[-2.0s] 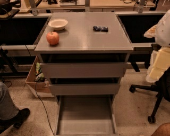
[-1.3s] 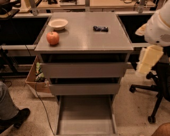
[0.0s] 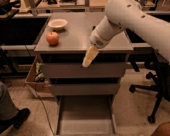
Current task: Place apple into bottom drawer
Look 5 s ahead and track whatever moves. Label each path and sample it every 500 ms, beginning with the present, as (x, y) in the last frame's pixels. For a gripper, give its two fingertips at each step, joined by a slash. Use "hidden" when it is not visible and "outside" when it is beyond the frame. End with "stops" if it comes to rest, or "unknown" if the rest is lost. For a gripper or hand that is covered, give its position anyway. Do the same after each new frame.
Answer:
robot gripper: (85, 66)/(90, 37) (84, 65)/(90, 37) (76, 60)/(85, 33) (67, 51)/(76, 27) (57, 46)/(67, 26) (50, 46)/(59, 27) (47, 44)/(55, 28) (45, 40)/(51, 32) (46, 39)/(51, 31) (47, 39)/(53, 30) (47, 42)/(54, 31)

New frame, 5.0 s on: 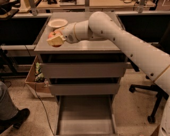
red apple: (56, 39) (57, 50) (58, 60) (59, 71) (60, 80) (63, 86) (69, 92) (75, 98) (78, 99) (79, 101) (79, 106)
robot gripper: (47, 42)/(54, 31) (48, 53)/(55, 41) (49, 65)/(56, 52) (51, 76)/(57, 62) (52, 86)/(58, 71) (55, 92)/(60, 77) (63, 99)/(66, 84) (71, 105)/(72, 91) (74, 106)/(75, 93) (75, 108)/(76, 95) (75, 112)/(76, 100)

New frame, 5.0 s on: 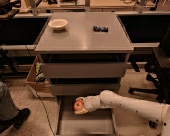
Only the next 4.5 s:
red apple: (79, 106) (83, 112) (85, 118) (85, 118) (86, 119) (88, 118) (90, 118) (91, 119) stops
black office chair: (161, 78) (161, 79) (161, 81) (161, 80) (162, 82) (164, 93) (166, 98) (165, 97) (164, 94) (163, 92)
robot gripper: (75, 112)/(76, 100) (79, 119)/(80, 107) (82, 124)/(82, 112) (82, 124)/(83, 112) (83, 125)/(84, 113) (85, 124)/(86, 113) (86, 123)/(88, 113) (88, 125)/(91, 112) (88, 128)/(93, 110) (88, 130)/(95, 109)

